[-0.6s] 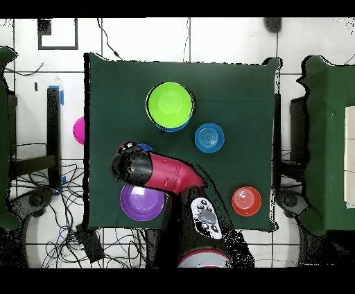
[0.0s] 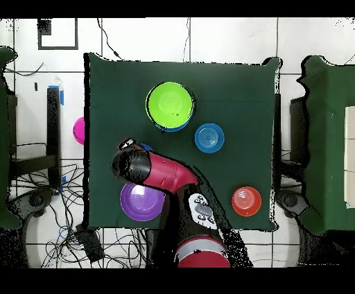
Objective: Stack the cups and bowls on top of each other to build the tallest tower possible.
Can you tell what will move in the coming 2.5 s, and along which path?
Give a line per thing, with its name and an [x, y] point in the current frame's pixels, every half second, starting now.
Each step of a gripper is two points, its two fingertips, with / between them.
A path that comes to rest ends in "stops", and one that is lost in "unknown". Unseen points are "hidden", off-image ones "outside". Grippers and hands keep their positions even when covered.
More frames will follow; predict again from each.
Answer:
gripper: [133, 144]/[141, 153] [133, 145]/[140, 154] [117, 145]/[124, 154] [96, 141]/[103, 151] [112, 132]/[118, 143] [148, 130]/[152, 142]

